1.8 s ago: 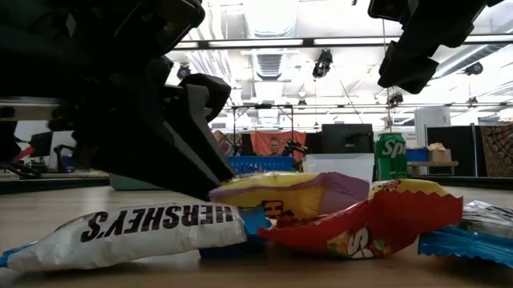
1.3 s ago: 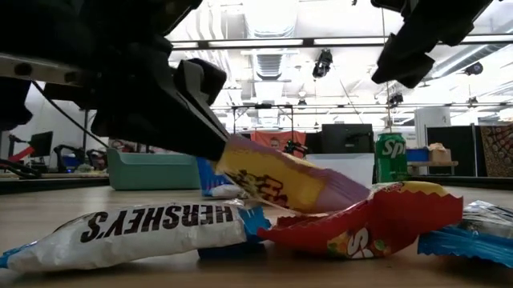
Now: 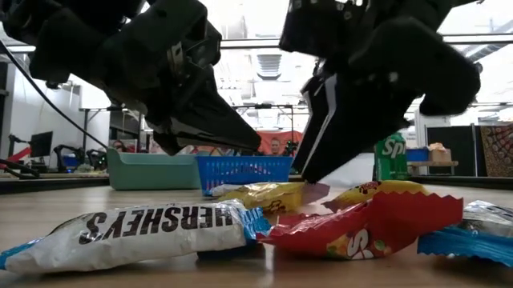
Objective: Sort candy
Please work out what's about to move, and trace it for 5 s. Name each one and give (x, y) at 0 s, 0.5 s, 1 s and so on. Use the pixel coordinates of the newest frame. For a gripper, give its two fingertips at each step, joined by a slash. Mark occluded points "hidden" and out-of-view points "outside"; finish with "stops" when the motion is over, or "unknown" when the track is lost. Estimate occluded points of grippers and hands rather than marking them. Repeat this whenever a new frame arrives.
yellow and pink candy packet: (273, 197) (269, 194) (248, 162) (192, 50) hidden (166, 2) (173, 18) (139, 110) (160, 128) hidden hidden
robot's left gripper: (255, 141)/(255, 141) (226, 84)/(226, 84) (200, 37)/(200, 37) outside outside outside (172, 10)/(172, 8) (137, 112)/(137, 111) (163, 135)/(164, 135) (163, 131)/(169, 128) (156, 64)/(156, 56)
robot's right gripper: (306, 181)/(297, 172) (291, 214)/(284, 199) (281, 196)/(281, 195) (209, 21)/(209, 21) outside outside (204, 14)/(200, 32) (226, 67)/(229, 80) (236, 89)/(239, 99) (236, 89)/(241, 100) (242, 51)/(246, 80)

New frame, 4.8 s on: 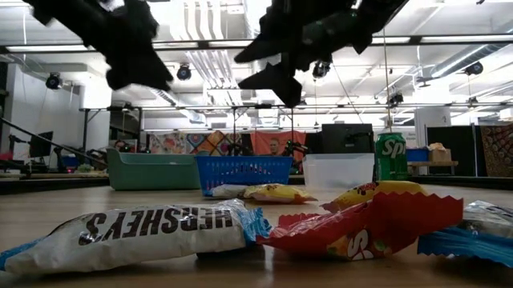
red candy packet: hidden hidden hidden hidden hidden hidden (285, 186) (285, 186) (287, 185) (291, 184) (297, 179)
robot's left gripper: (168, 90)/(170, 82) (134, 39)/(133, 31) (138, 52)/(136, 46) (141, 49)/(140, 45) (142, 48)/(141, 44) (142, 48)/(141, 44) (142, 48)/(142, 43) (140, 51)/(140, 45) (143, 60)/(143, 55) stops
robot's right gripper: (237, 61)/(240, 83) (288, 96)/(302, 123) (478, 129)/(489, 133) outside outside (497, 204)/(497, 204) (292, 109)/(292, 109) (264, 117)/(265, 117) (287, 136)/(291, 139) (277, 174)/(289, 176) (285, 195)/(294, 194)

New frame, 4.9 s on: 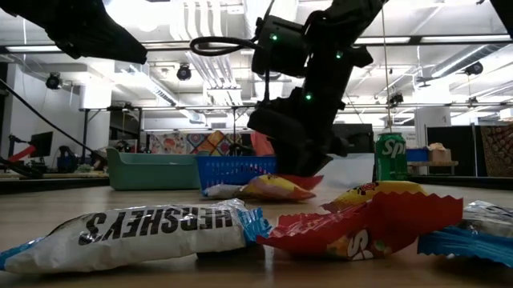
red candy packet: (295, 183) (306, 162) (297, 137) (239, 136) (236, 172) (236, 172) (236, 172) (236, 172) (236, 172) hidden hidden
robot's left gripper: (144, 58)/(145, 54) (144, 58)/(145, 54) (144, 58)/(145, 54) (144, 58)/(145, 54) (144, 58)/(145, 54) (145, 56)/(146, 50) (147, 52)/(147, 46) (184, 43)/(175, 35) (260, 100)/(258, 102) (263, 177)/(264, 188) (259, 195)/(260, 200)
robot's right gripper: (281, 195)/(292, 195) (300, 194)/(301, 194) (289, 135)/(290, 135) (235, 123)/(236, 123) (225, 121)/(235, 125) (288, 83)/(293, 102) outside (476, 115)/(461, 120) (398, 42)/(389, 56) (413, 82)/(401, 94) (387, 62)/(377, 81)

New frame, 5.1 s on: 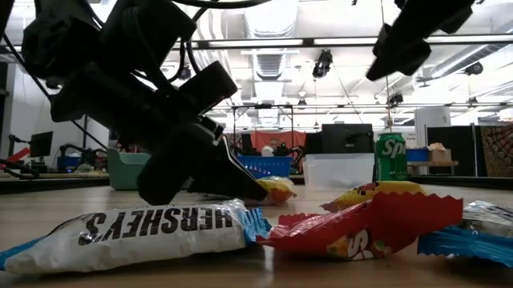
yellow and orange candy packet: (269, 190) (240, 90) (187, 112) (172, 131) (166, 138) (154, 150) (203, 54) (202, 38) (202, 23) (204, 11) (239, 33)
robot's left gripper: (260, 194)/(260, 195) (252, 67)/(252, 67) (178, 104)/(178, 104) (170, 120)/(170, 120) (164, 128)/(164, 128) (154, 138)/(154, 138) (194, 51)/(194, 51) outside outside outside (194, 50)/(183, 33)
robot's right gripper: (381, 55)/(370, 75) outside/(322, 16) outside/(300, 13) (293, 27)/(289, 45) (292, 28)/(289, 46) (292, 28)/(289, 46) (274, 17)/(274, 30) outside outside outside (243, 12)/(243, 12)

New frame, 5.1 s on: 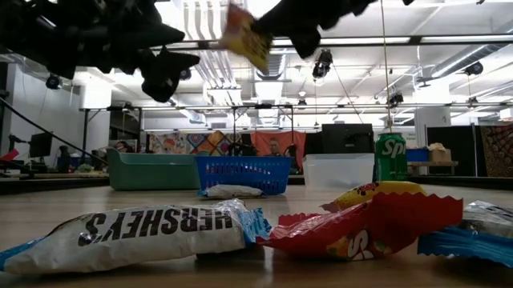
yellow and orange candy packet: (247, 38) (244, 66) (254, 137) (263, 194) (264, 194) (256, 169) (204, 43) (157, 4) (169, 8) (188, 2) (204, 6)
robot's left gripper: (195, 58)/(183, 39) (219, 87)/(214, 68) (245, 83)/(241, 67) (222, 119)/(220, 114) (257, 166)/(247, 173) (254, 199)/(253, 201) (217, 48)/(217, 48) outside outside outside outside
robot's right gripper: (252, 29)/(252, 29) (252, 56)/(252, 56) (243, 44)/(243, 44) (259, 65)/(259, 65) (282, 94)/(282, 94) (285, 92)/(285, 92) (272, 81)/(272, 81) outside outside outside outside

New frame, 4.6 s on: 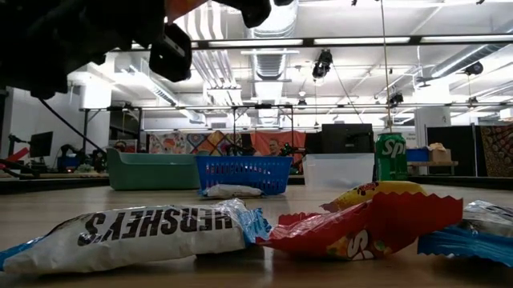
yellow and orange candy packet: (191, 0) (208, 11) (224, 27) (224, 23) (219, 19) (207, 23) (175, 74) (161, 127) (156, 141) (155, 153) (154, 166)
robot's left gripper: outside (177, 9)/outside (198, 52)/(189, 34) (209, 43)/(208, 27) (215, 35)/(215, 30) (200, 25)/(200, 25) (172, 70)/(172, 70) (149, 131)/(149, 131) (144, 146)/(144, 145) (139, 152)/(144, 146) (120, 130)/(129, 127)
robot's right gripper: outside (212, 9)/(212, 10) (220, 25)/(220, 25) (221, 27)/(221, 28) (221, 27)/(221, 27) outside/(231, 10) (230, 5)/(236, 29) (230, 7)/(236, 30) (231, 21)/(238, 42) (236, 22)/(243, 44) (265, 35)/(273, 52)

